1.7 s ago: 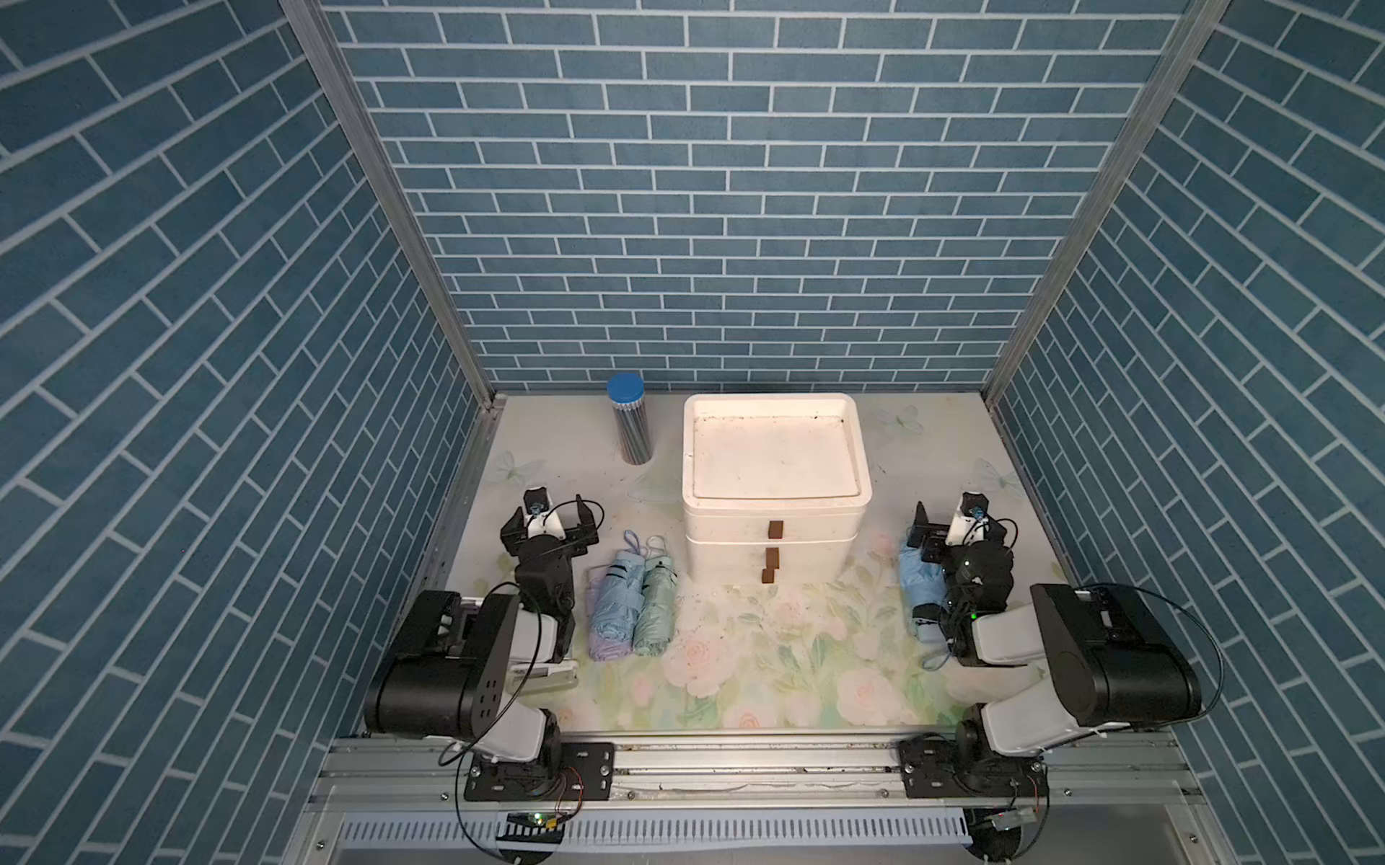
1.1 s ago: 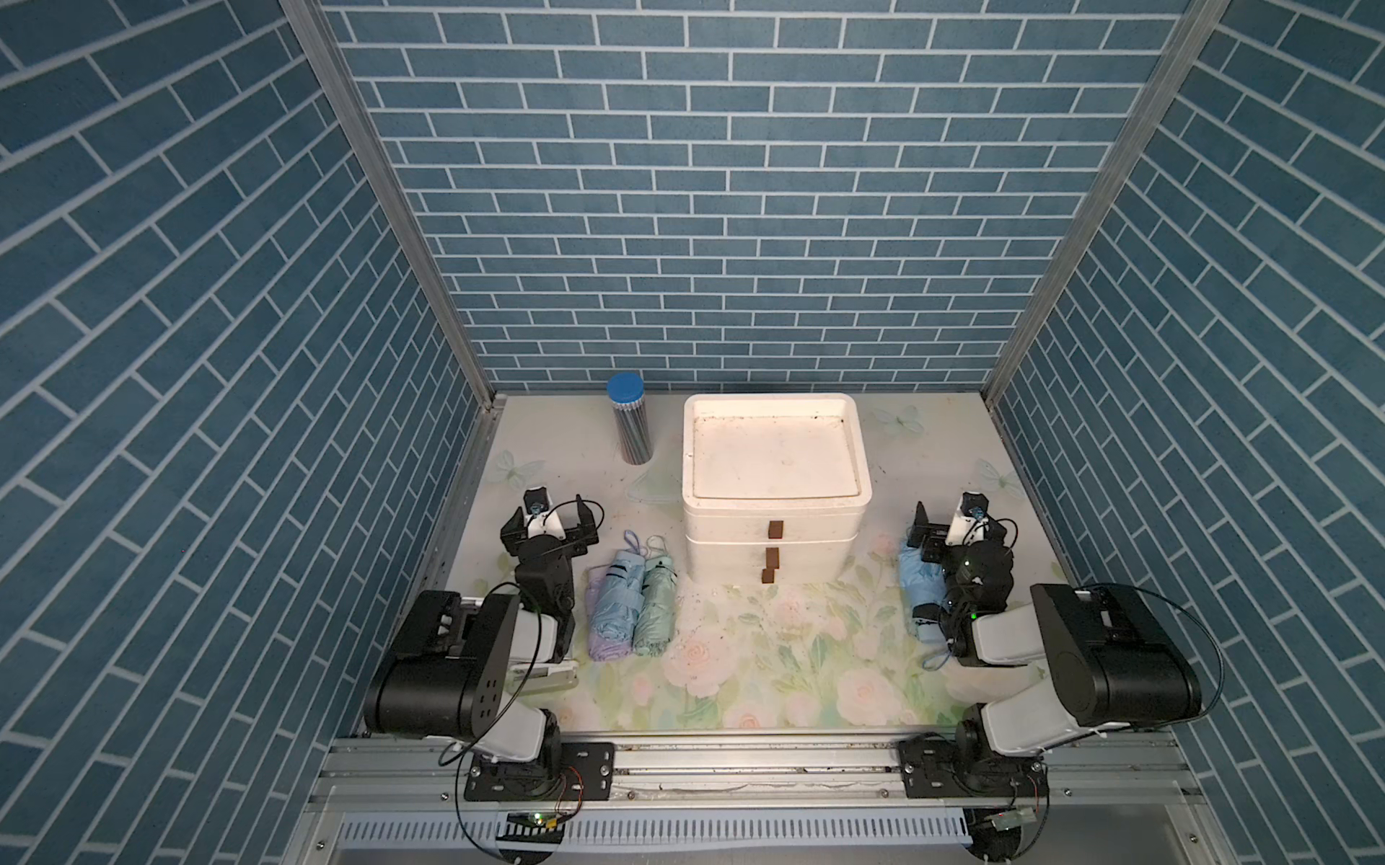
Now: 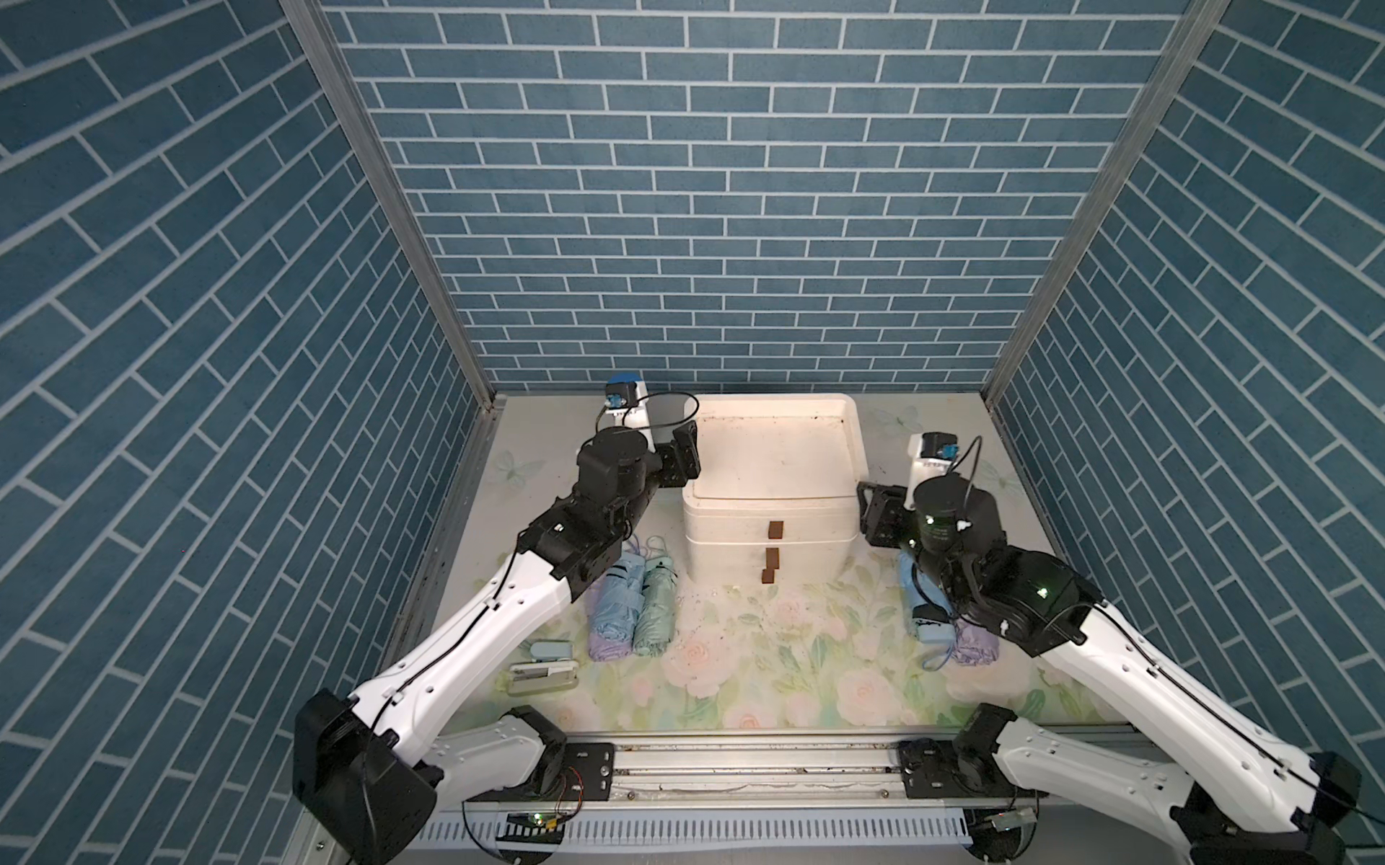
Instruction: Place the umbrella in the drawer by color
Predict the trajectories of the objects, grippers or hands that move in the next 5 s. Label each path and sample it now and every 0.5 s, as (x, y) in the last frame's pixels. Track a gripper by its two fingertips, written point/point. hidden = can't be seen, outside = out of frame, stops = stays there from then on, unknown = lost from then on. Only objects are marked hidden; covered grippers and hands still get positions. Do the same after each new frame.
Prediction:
robot's left gripper: (647, 428)/(694, 425) (669, 448)/(709, 448) (682, 457)/(702, 457) (680, 450)/(693, 449) (683, 442)/(696, 440) (682, 441)/(694, 438) (681, 442)/(693, 439) (680, 443)/(692, 439) (679, 443)/(691, 439) (646, 447)/(680, 438) (621, 446)/(658, 439)
robot's right gripper: (859, 485)/(889, 489) (760, 535)/(788, 532) (755, 534)/(783, 532) (767, 527)/(768, 527) (775, 514)/(777, 514) (771, 525)/(773, 525) (769, 577)/(771, 577) (788, 592)/(790, 592) (770, 597)/(800, 581) (871, 490)/(922, 497) (921, 565)/(968, 581)

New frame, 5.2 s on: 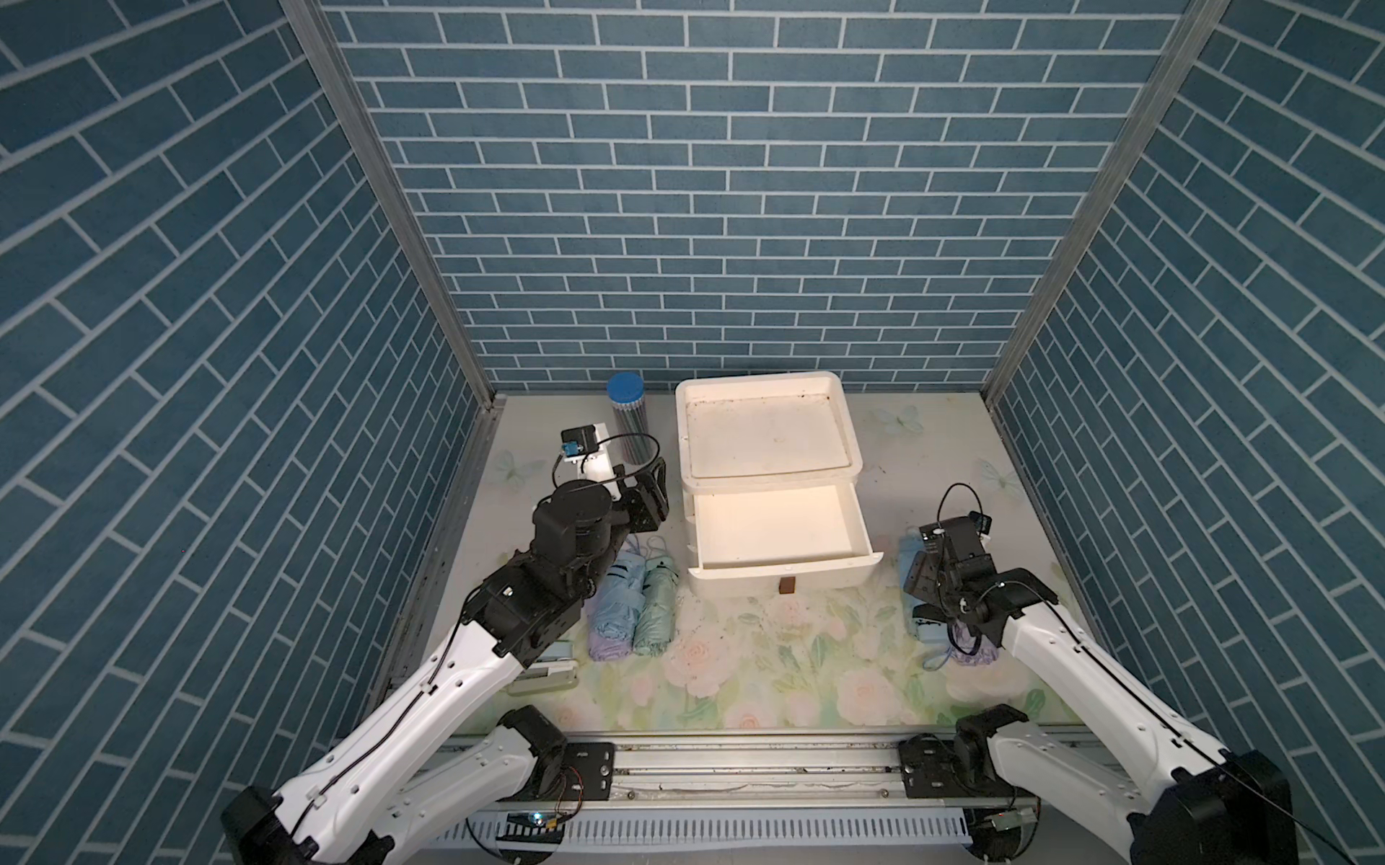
blue umbrella with black band: (926, 595) (921, 590) (915, 586) (956, 448) (818, 432) (804, 437) (798, 454) (800, 487) stops
robot's left gripper: (625, 467)/(663, 462) (655, 474)/(685, 473) (661, 475)/(688, 475) (671, 443)/(709, 446) (763, 455)/(792, 478) (793, 465)/(807, 477) (790, 474)/(800, 483) (786, 513)/(794, 524) (782, 495)/(791, 504) (783, 509)/(791, 519) (781, 518)/(789, 529)
robot's right gripper: (920, 573)/(968, 592) (912, 575)/(945, 591) (922, 573)/(928, 576) (964, 450)/(970, 452) (830, 436)/(832, 436) (806, 447)/(808, 446) (819, 413)/(850, 408) (819, 446)/(844, 432) (814, 446)/(839, 431) (807, 468)/(819, 449) (811, 464)/(817, 452)

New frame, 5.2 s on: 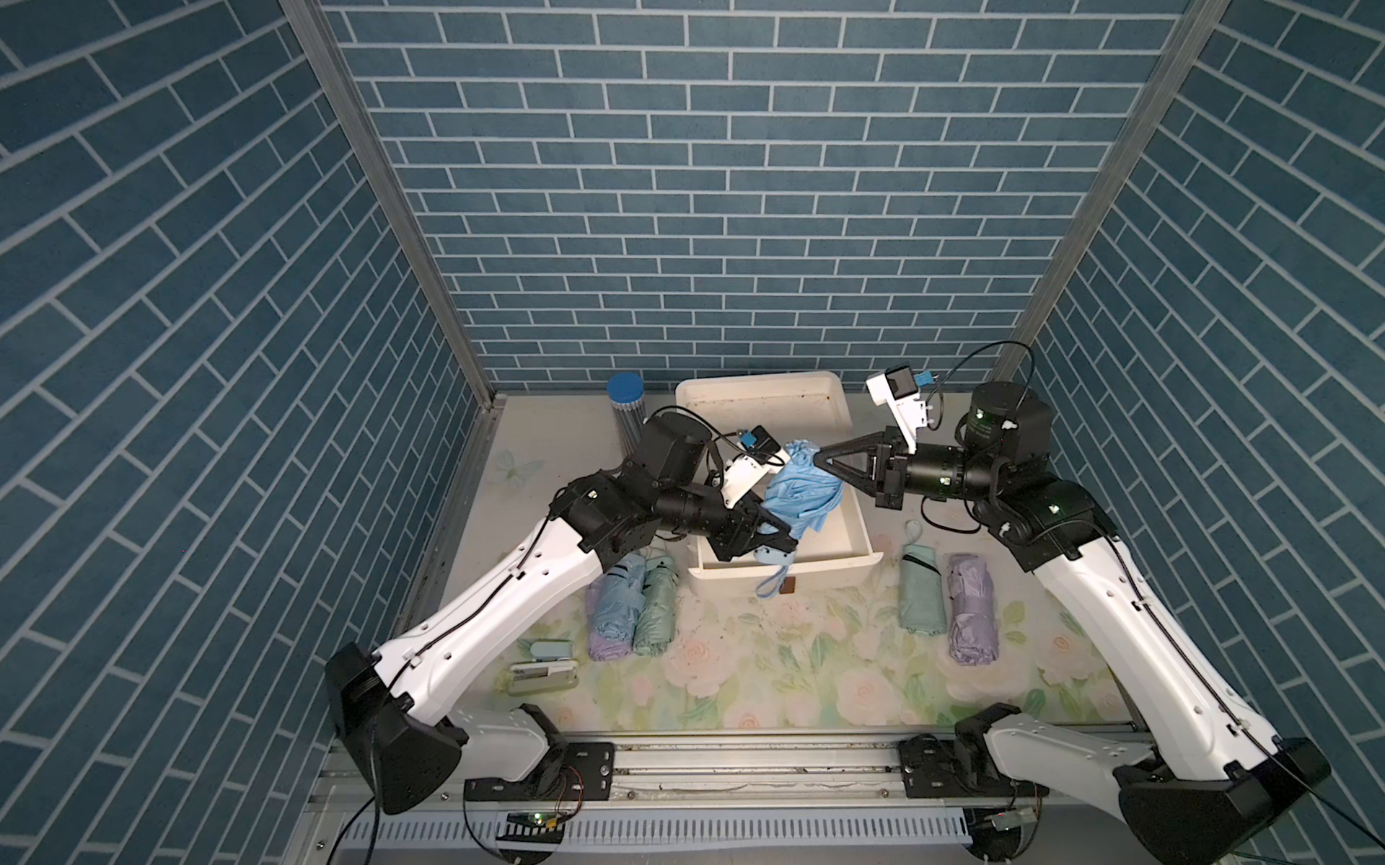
blue umbrella with black band: (796, 497) (804, 484) (809, 502) (778, 531) (770, 535) stops
robot's left gripper: (778, 517)/(788, 530) (750, 458)/(789, 487) (657, 409)/(720, 416) (655, 445)/(708, 443) (654, 438)/(703, 435) (633, 447)/(678, 441) (630, 456)/(675, 450) (589, 507)/(636, 492) (586, 590)/(629, 570) (597, 603)/(623, 590) (606, 597)/(610, 595)
robot's right gripper: (815, 459)/(815, 458) (837, 435)/(838, 434) (852, 477)/(853, 477) (819, 496)/(841, 504) (808, 482)/(828, 484) (790, 518)/(812, 515) (776, 539)/(804, 528) (771, 530)/(799, 519) (778, 519)/(808, 509) stops

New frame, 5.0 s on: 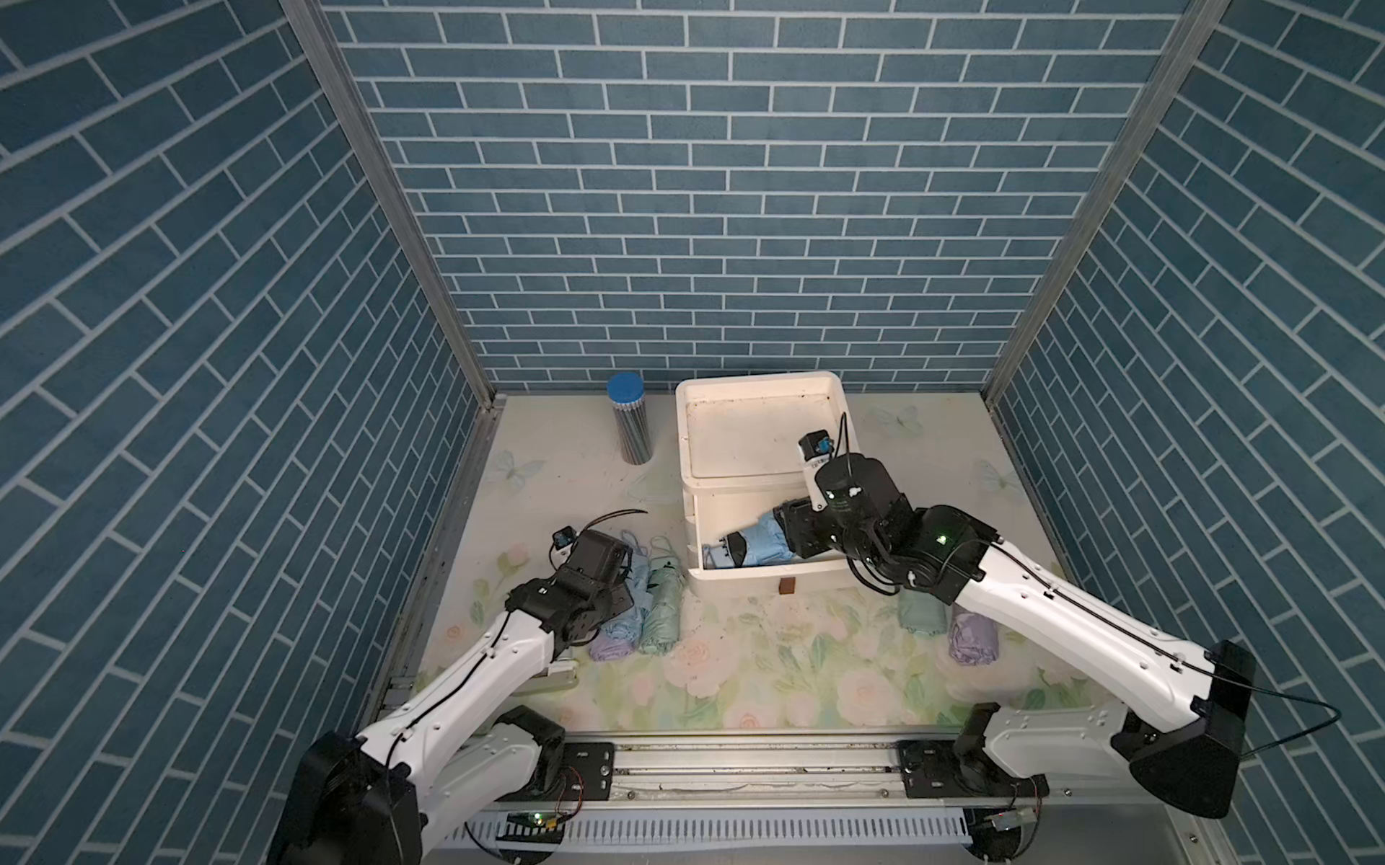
pale blue folded umbrella: (628, 595) (628, 595) (631, 597) (634, 597) (634, 597) (636, 599) (624, 541) (677, 491) (735, 510) (768, 529) (782, 530)
robot's left gripper: (606, 597)/(610, 595) (592, 612)/(623, 595) (611, 607)/(615, 604) (608, 589)/(611, 588) (604, 606)/(637, 591) (626, 597)/(630, 596) (609, 538)/(614, 537) (659, 467)/(664, 468) (739, 518)/(742, 522) (760, 521)/(763, 524) (759, 517)/(765, 525)
robot's right gripper: (774, 512)/(804, 503) (774, 509)/(804, 500) (773, 508)/(803, 498) (770, 504)/(802, 494) (769, 503)/(801, 493) (767, 504)/(798, 494) (755, 501)/(787, 490) (746, 491)/(771, 474) (771, 489)/(792, 470) (785, 518)/(802, 505) (792, 511)/(799, 506)

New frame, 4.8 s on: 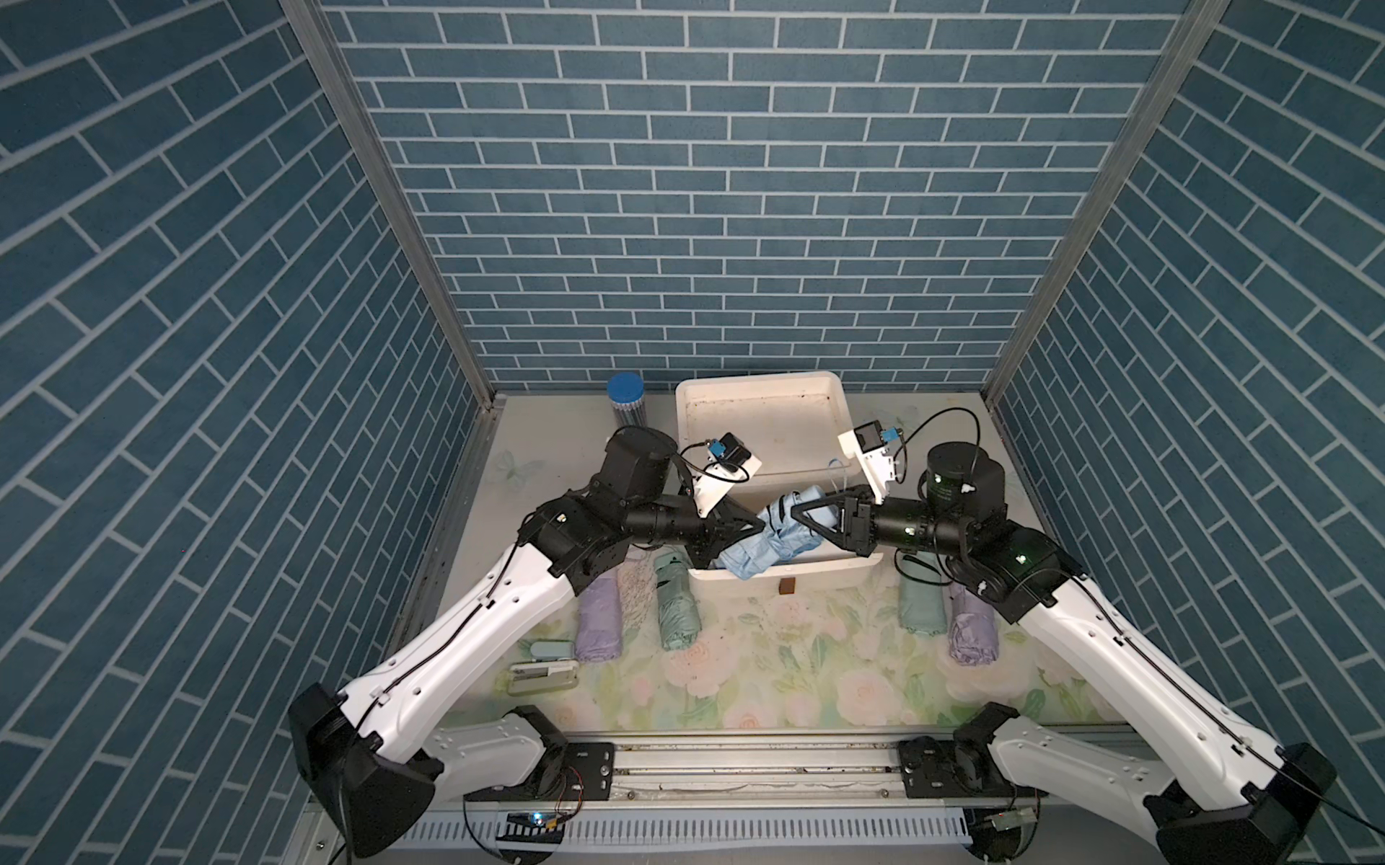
blue umbrella with black band: (764, 538) (764, 538) (764, 538) (764, 538) (764, 528) (765, 518) stops
robot's left gripper: (761, 522)/(763, 526) (732, 474)/(762, 506) (629, 438)/(679, 440) (646, 464)/(691, 460) (656, 474)/(698, 471) (656, 479)/(698, 476) (658, 475)/(699, 474) (661, 478)/(701, 477) (661, 478)/(700, 477) (661, 478)/(700, 477) (658, 461)/(700, 458)
robot's right gripper: (792, 512)/(798, 507) (802, 511)/(809, 506) (814, 513)/(824, 509) (817, 517)/(828, 514) (815, 510)/(826, 507) (808, 507)/(819, 503) (795, 528)/(808, 525) (791, 515)/(803, 513) (774, 517)/(787, 517) (779, 513)/(826, 513) (794, 539)/(818, 529)

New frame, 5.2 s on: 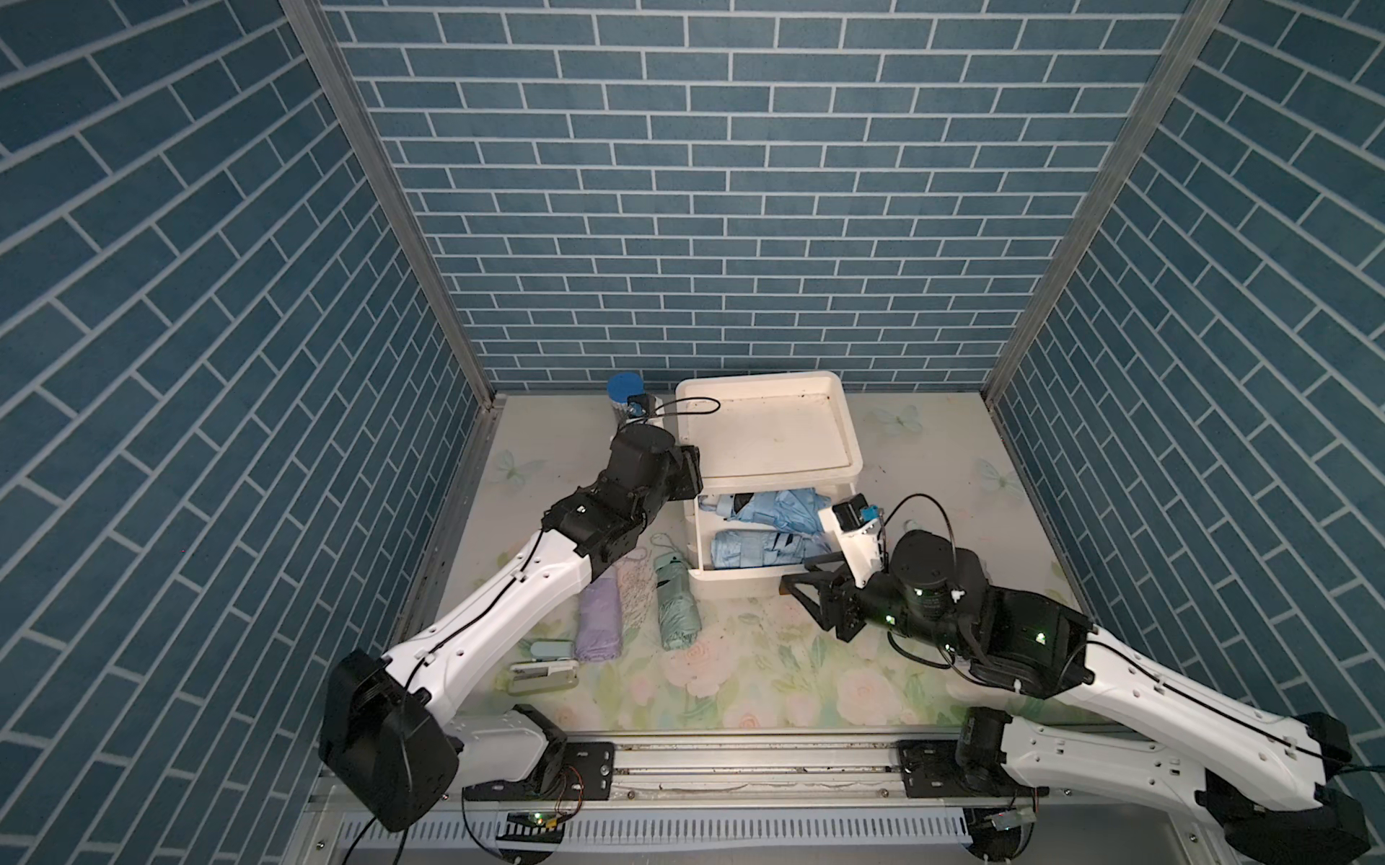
white drawer with brown handle: (781, 534) (778, 539) (770, 543) (786, 528) (777, 517) (775, 515) (779, 505) stops
pale blue folded umbrella: (766, 549) (765, 550) (757, 554) (773, 536) (764, 521) (762, 517) (770, 502) hidden hidden hidden hidden
robot's left gripper: (662, 455)/(697, 451) (679, 448)/(692, 447) stops
robot's right gripper: (783, 580)/(803, 565) (773, 627)/(795, 614) (759, 611)/(783, 600) (778, 582)/(800, 577) (763, 562)/(785, 556) (763, 567)/(793, 557) (810, 523)/(844, 519) (796, 510)/(828, 507) (794, 505)/(834, 504) (790, 533)/(826, 529) (781, 556)/(804, 557)

